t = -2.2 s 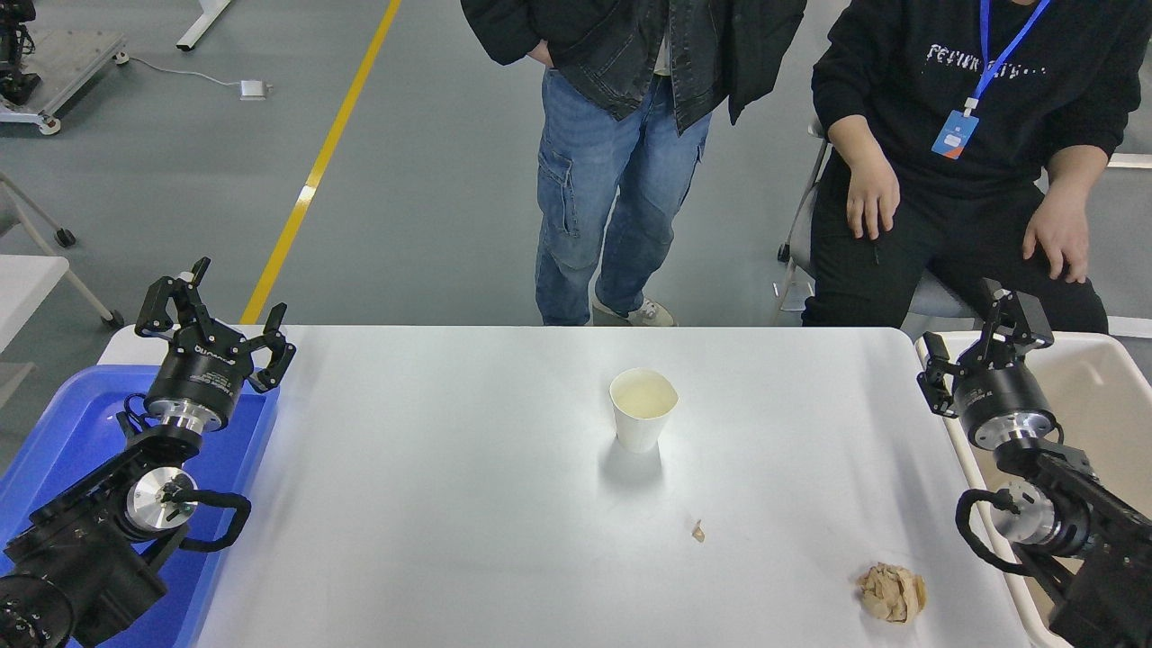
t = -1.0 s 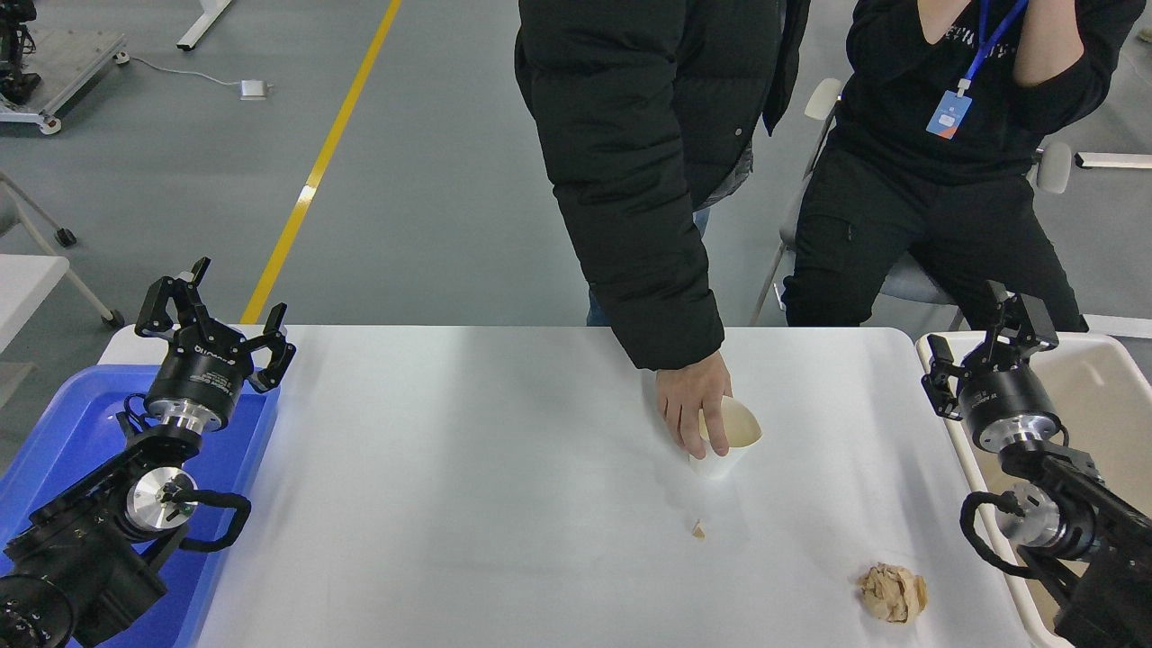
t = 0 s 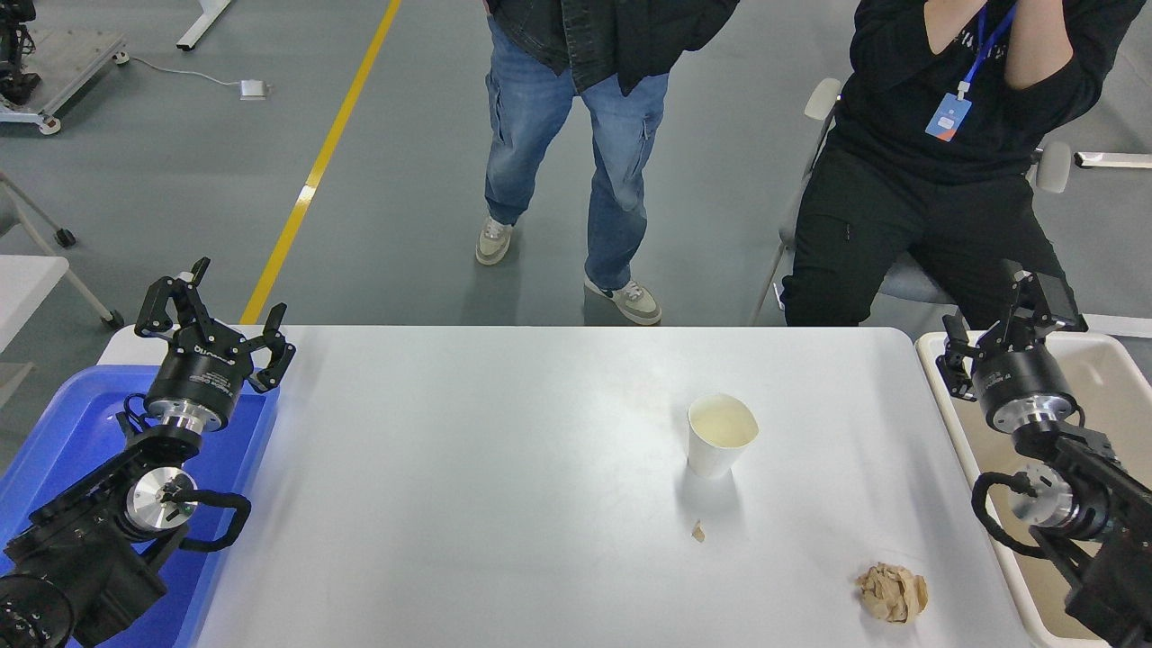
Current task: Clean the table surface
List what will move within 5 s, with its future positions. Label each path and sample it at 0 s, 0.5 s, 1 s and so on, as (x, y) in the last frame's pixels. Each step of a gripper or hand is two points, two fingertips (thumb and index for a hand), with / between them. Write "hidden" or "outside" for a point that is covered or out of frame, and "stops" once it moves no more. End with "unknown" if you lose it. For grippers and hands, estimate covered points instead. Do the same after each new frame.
white paper cup: (720, 436) (720, 436) (720, 436) (720, 436) (720, 436) (720, 436) (720, 436) (720, 436) (724, 435) (725, 423) (746, 344)
robot's right gripper: (1011, 257)/(956, 308) (983, 189)/(952, 250) (890, 165)/(914, 214) (840, 274)/(894, 280) (743, 357)/(793, 343) (737, 417)/(788, 401) (721, 434)/(771, 417) (720, 428)/(752, 416) (741, 433)/(741, 433) (738, 431)/(738, 431) (743, 359)/(743, 359)

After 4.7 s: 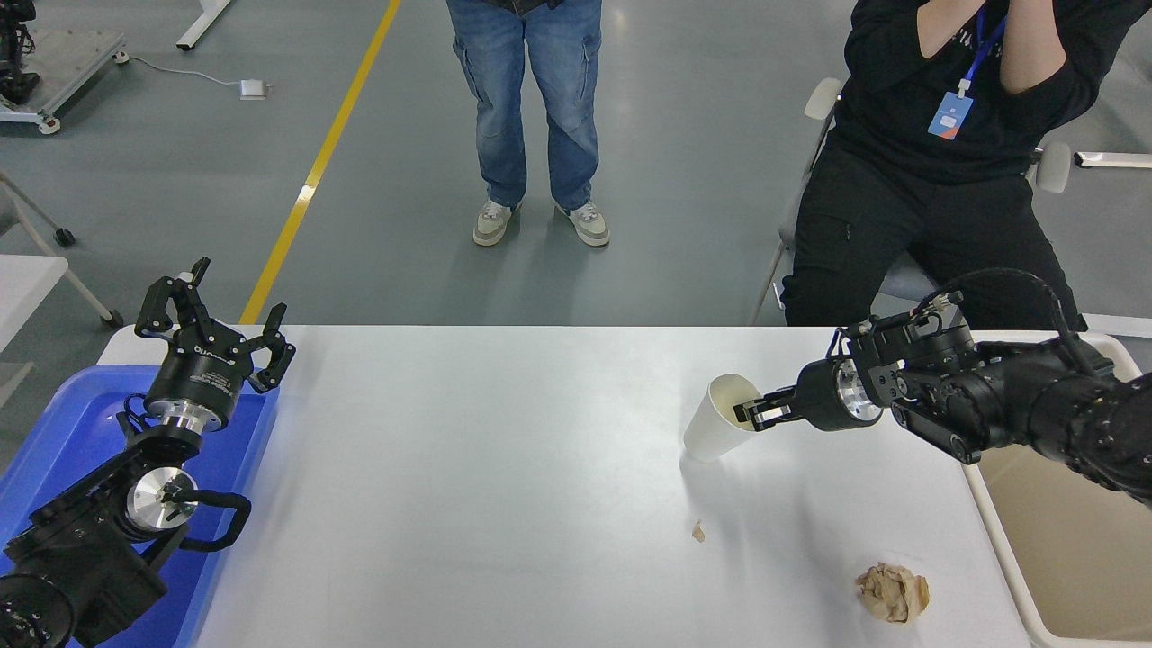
white paper cup: (722, 416) (757, 311) (916, 192) hidden hidden hidden (1116, 495) (1083, 508) (1075, 500) hidden hidden
seated person's left hand: outside outside (895, 194)/(871, 220) (889, 191)/(872, 215) (891, 190)/(880, 214) (918, 198)/(912, 222) (920, 200)/(915, 223) (923, 198)/(914, 223) (926, 197)/(913, 224) (961, 82)/(959, 102) (932, 116)/(928, 129)
seated person's right hand: outside outside (938, 220)/(934, 245) (939, 223)/(936, 245) (946, 226)/(944, 246) (976, 227)/(975, 248) stops
robot's right gripper: (734, 422)/(734, 422) (766, 319)/(766, 319) (939, 199)/(939, 199) outside outside outside (1145, 510)/(1145, 510) (1095, 524)/(1095, 524) (1082, 516)/(1082, 516) (1076, 471)/(1135, 524) (1077, 417)/(1136, 472)

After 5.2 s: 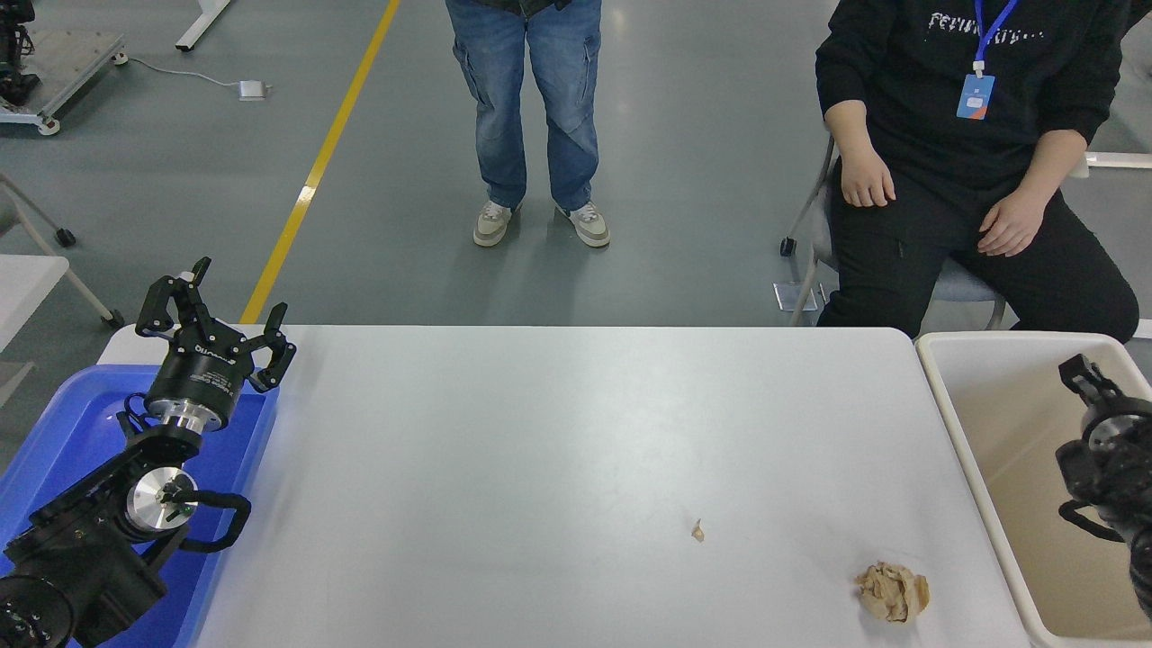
seated person's left hand: (895, 194)/(884, 205) (892, 200)/(882, 209) (889, 200)/(878, 209) (893, 162)/(884, 173) (902, 80)/(895, 94) (896, 205)/(862, 229) (898, 205)/(862, 230) (896, 205)/(862, 230) (896, 203)/(860, 230) (927, 91)/(927, 106) outside
seated person's right hand: (981, 229)/(977, 248) (985, 230)/(982, 249) (982, 228)/(980, 248) (990, 226)/(987, 246) (1010, 223)/(1005, 243) (985, 223)/(981, 241) (985, 223)/(981, 241) (985, 223)/(981, 241) (983, 221)/(979, 239) (1046, 138)/(1047, 162) outside
robot's right gripper: (1086, 371)/(1144, 427) (1135, 275)/outside outside outside/(1121, 118) (1117, 118)/(1024, 180) (1029, 221)/(954, 272) (1009, 236)/(938, 285) (1011, 227)/(939, 275) (1031, 204)/(958, 256) (982, 194)/(977, 258) (945, 261)/(995, 291)

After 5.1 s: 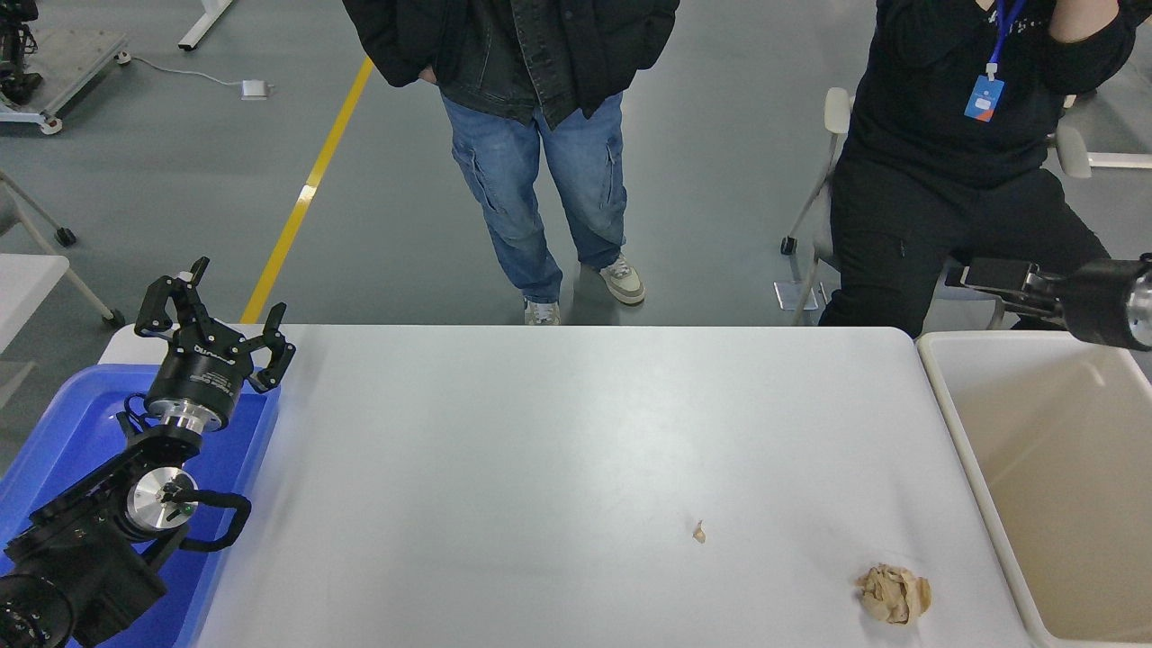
crumpled brown paper ball: (893, 592) (893, 592) (893, 592) (893, 592) (893, 592) (893, 592) (892, 592) (889, 592) (886, 586) (882, 578) (865, 528)
robot's right gripper: (944, 270)/(998, 296) (930, 375)/(987, 375) (911, 504)/(961, 479) (907, 576)/(952, 545) (855, 596)/(896, 562) (857, 592)/(900, 561) (860, 602)/(904, 572) (859, 606)/(896, 580) (860, 604)/(873, 595) (868, 582)/(868, 582) (853, 546)/(853, 546)

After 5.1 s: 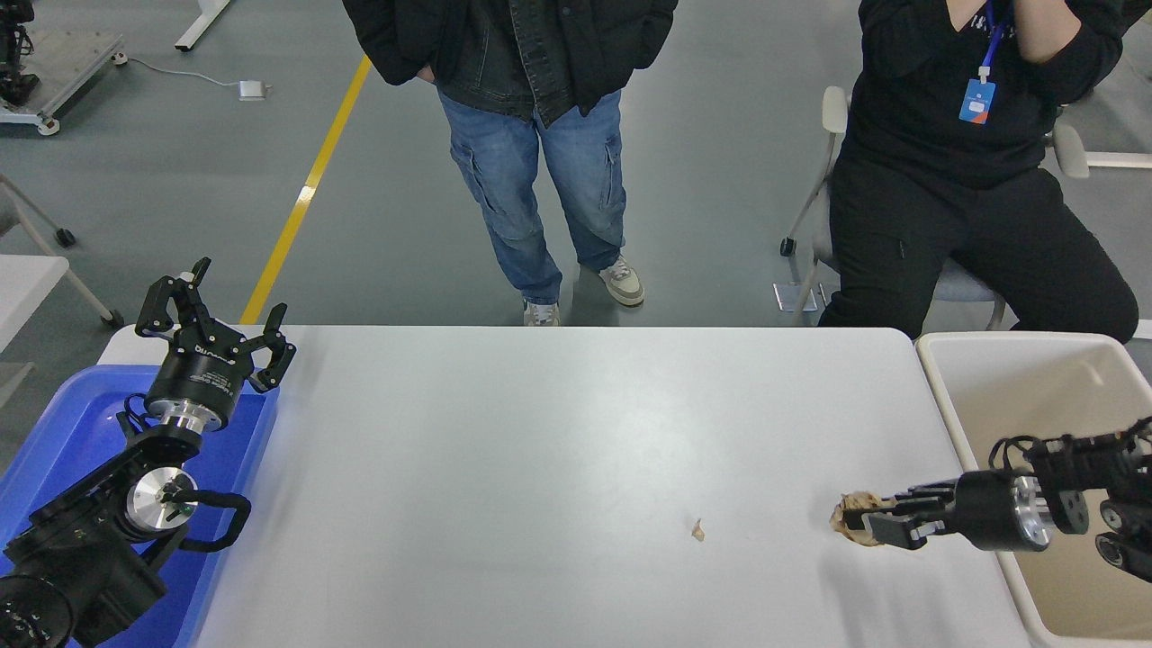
crumpled brown paper ball: (862, 518) (858, 370) (945, 193) (1096, 115) hidden hidden (1116, 473) (1075, 484) (1046, 488) stops
seated person's left hand: outside outside (934, 203)/(929, 230) (924, 209)/(904, 229) (918, 211)/(896, 230) (917, 211)/(895, 229) (916, 211)/(895, 230) (959, 164)/(945, 184) (952, 172)/(946, 193) (918, 208)/(899, 229) (911, 212)/(877, 232)
robot's right gripper: (848, 527)/(848, 527) (837, 339)/(837, 339) (915, 155)/(915, 155) (1107, 88)/(1107, 88) outside outside outside (1059, 476)/(1059, 476) (1044, 474)/(1044, 474) (1048, 443)/(1088, 487) (1056, 430)/(1107, 487)

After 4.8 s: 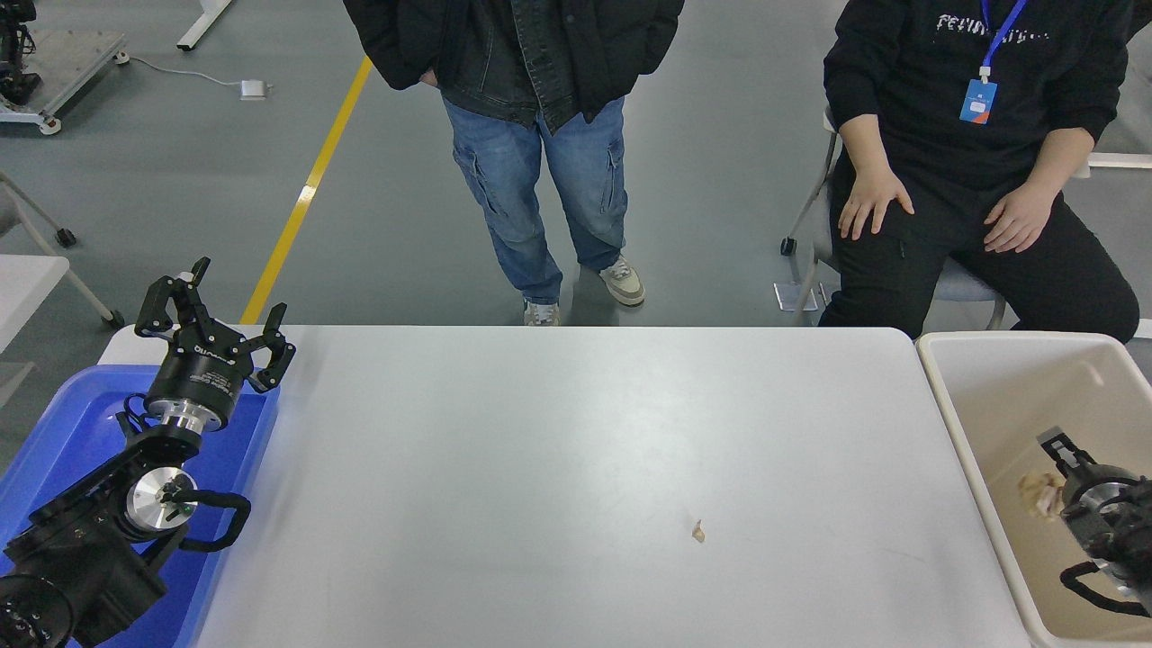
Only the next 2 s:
robot's right gripper: (1057, 437)/(1101, 486) (1074, 378)/(1121, 435) outside/(1144, 251) outside/(1112, 88) (1069, 57)/(998, 129)

